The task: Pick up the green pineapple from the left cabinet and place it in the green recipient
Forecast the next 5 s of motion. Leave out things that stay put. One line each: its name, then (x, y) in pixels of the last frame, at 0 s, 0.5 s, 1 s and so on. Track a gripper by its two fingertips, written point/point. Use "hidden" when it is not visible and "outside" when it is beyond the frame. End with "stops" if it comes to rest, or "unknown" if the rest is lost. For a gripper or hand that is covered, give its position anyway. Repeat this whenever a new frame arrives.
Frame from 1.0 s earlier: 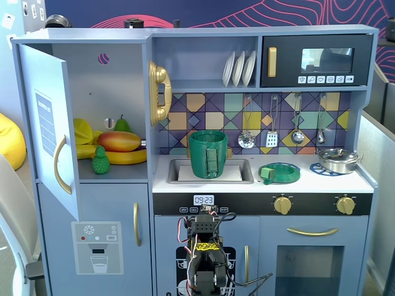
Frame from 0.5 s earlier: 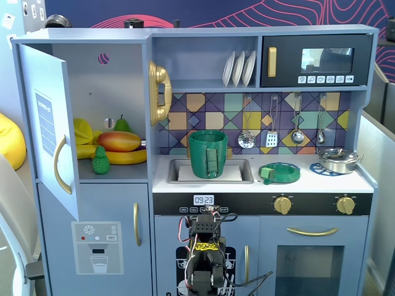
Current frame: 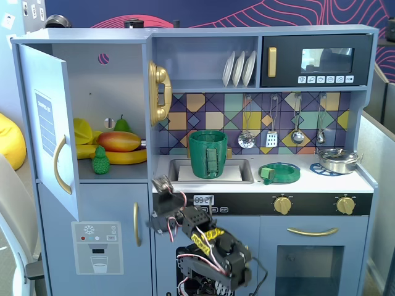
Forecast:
green toy pineapple: (101, 160) (101, 160) (101, 160) (101, 160) (99, 160) (98, 159) (134, 145) (170, 131) hidden hidden hidden
gripper: (148, 214)/(148, 214) (130, 171)/(133, 190) (118, 159)/(119, 181) (109, 157)/(111, 179) (103, 155)/(106, 176) (99, 151)/(101, 161) (109, 153)/(112, 158) (166, 129)/(168, 134) (207, 105)/(208, 110) (214, 106)/(214, 111) (214, 107)/(212, 125)

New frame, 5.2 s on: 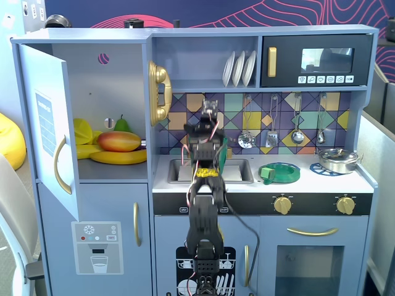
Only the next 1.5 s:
gripper: (210, 117)/(209, 135) (212, 193)/(210, 213) (210, 262)/(208, 273) (208, 268)/(205, 279)

